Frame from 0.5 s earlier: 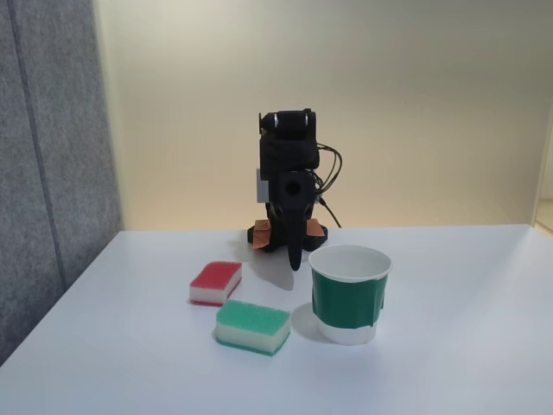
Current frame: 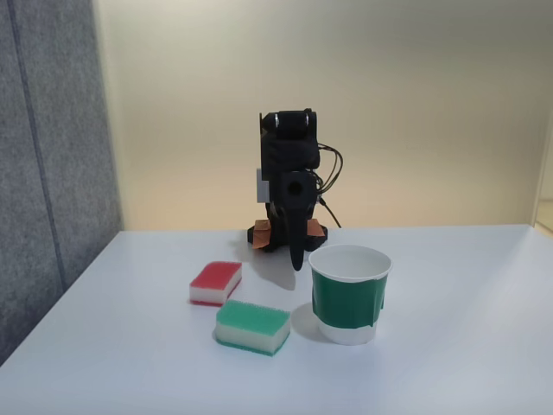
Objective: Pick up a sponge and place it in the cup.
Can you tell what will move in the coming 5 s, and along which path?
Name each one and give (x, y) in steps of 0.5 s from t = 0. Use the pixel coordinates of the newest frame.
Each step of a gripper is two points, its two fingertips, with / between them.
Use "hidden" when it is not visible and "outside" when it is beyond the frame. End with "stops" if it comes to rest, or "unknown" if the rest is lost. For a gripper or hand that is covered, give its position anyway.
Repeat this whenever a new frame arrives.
black robot gripper: (296, 266)/(297, 270) (296, 266)/(297, 270) (296, 266)/(297, 270) (293, 264)/(294, 268) (285, 260)/(286, 263) (269, 255)/(271, 258) (248, 250)/(251, 252) (233, 248)/(238, 250) (227, 252)/(237, 254) (191, 265)/(238, 267) (195, 277)/(244, 279)

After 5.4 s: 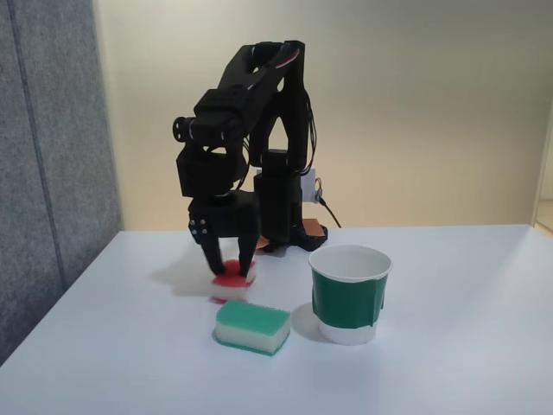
red and white sponge: (233, 281) (268, 245) (304, 216) (345, 213) (358, 230) (352, 260) (347, 284) stops
black robot gripper: (219, 274)/(243, 277) (257, 242)/(276, 247) (296, 215)/(311, 223) (334, 212)/(351, 219) (344, 210)/(365, 212) (336, 210)/(361, 203) (327, 211)/(353, 200) (312, 223)/(329, 216) (297, 234)/(305, 232) (281, 251)/(283, 254) (282, 267)/(283, 271)

